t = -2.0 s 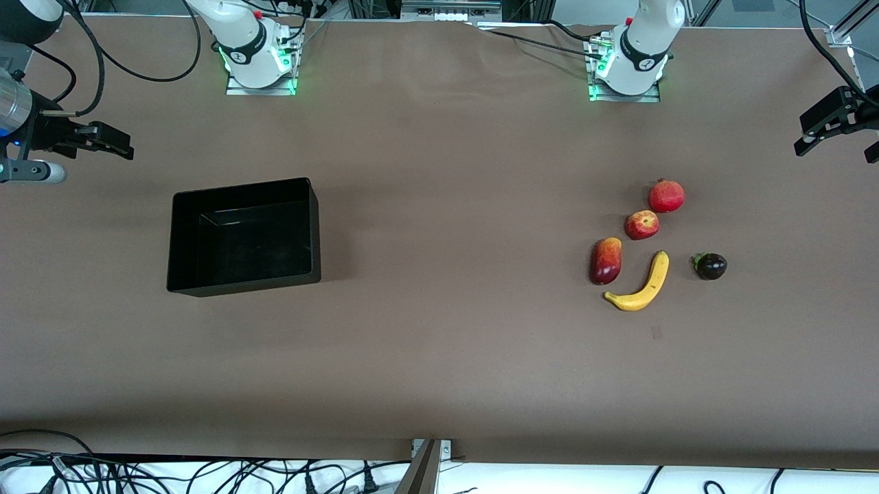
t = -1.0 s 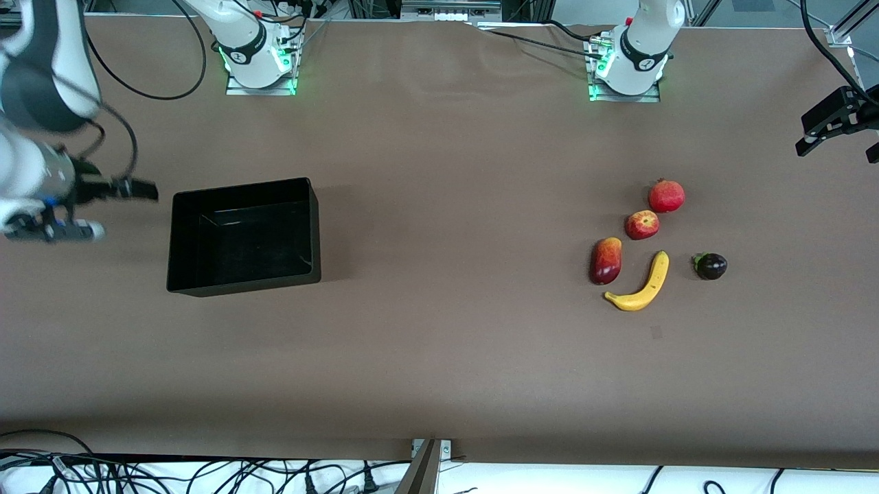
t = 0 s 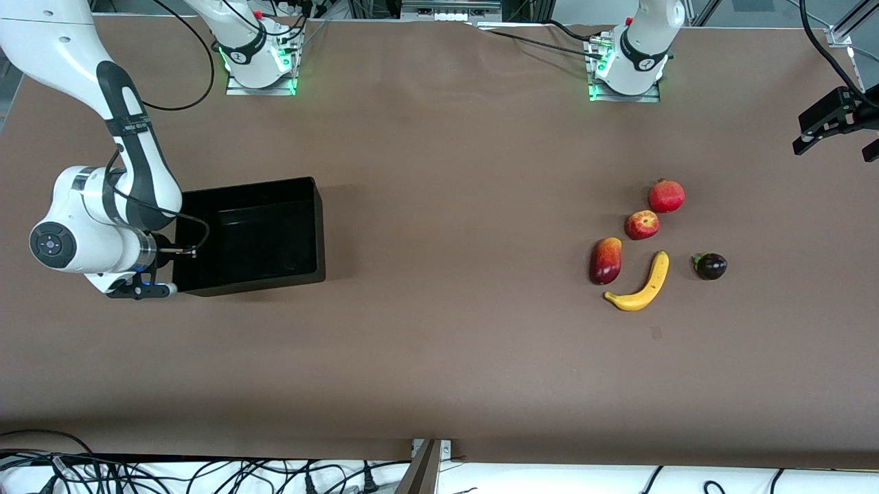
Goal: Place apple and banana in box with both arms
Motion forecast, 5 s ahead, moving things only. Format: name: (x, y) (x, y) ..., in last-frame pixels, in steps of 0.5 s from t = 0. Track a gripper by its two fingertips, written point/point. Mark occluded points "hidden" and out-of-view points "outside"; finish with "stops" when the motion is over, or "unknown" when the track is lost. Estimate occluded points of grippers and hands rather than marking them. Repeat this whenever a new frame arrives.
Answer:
black box: (249, 236) (290, 240) (418, 217) (462, 214) (495, 213) (518, 213) stops
red-yellow apple: (643, 224) (643, 224) (643, 224) (643, 224) (643, 224) (643, 224) (643, 224) (642, 224) (647, 221) (577, 202) hidden
robot's left gripper: (796, 150)/(860, 157) (795, 150)/(859, 156) (781, 149)/(844, 155) (773, 151)/(834, 156) (715, 204)/(763, 211) (641, 224)/(679, 231) (627, 217)/(661, 224) (625, 223)/(655, 231) (636, 224)/(661, 231) (573, 196)/(602, 205) (490, 198)/(516, 205)
robot's right gripper: (181, 252)/(197, 252) (212, 256)/(214, 255) (340, 226)/(342, 226) (437, 216)/(438, 216) (440, 219)/(459, 218) (284, 231)/(330, 232) (137, 231)/(185, 229) (97, 193)/(149, 189) (74, 168)/(126, 168) stops

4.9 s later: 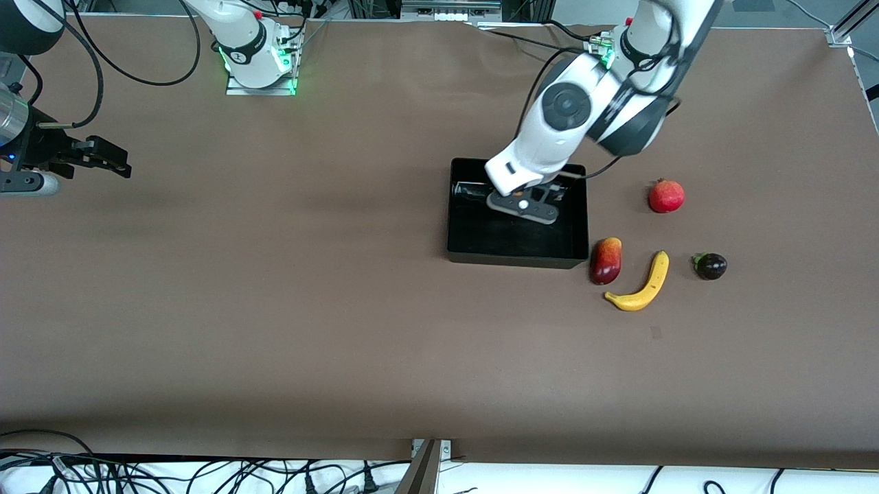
yellow banana: (644, 287) (644, 287) (644, 287) (644, 287) (644, 287) (644, 287) (637, 283) (643, 285) (591, 249) (545, 226) (534, 222)
robot's left gripper: (500, 195)/(526, 202) (460, 197)/(484, 204) (454, 196)/(487, 205) (536, 220)/(577, 228) (640, 252)/(678, 270) (633, 271)/(663, 294) (630, 273)/(651, 290) (640, 284)/(651, 293) (603, 243)/(616, 251) (538, 213)/(550, 219) (538, 216)/(550, 223)

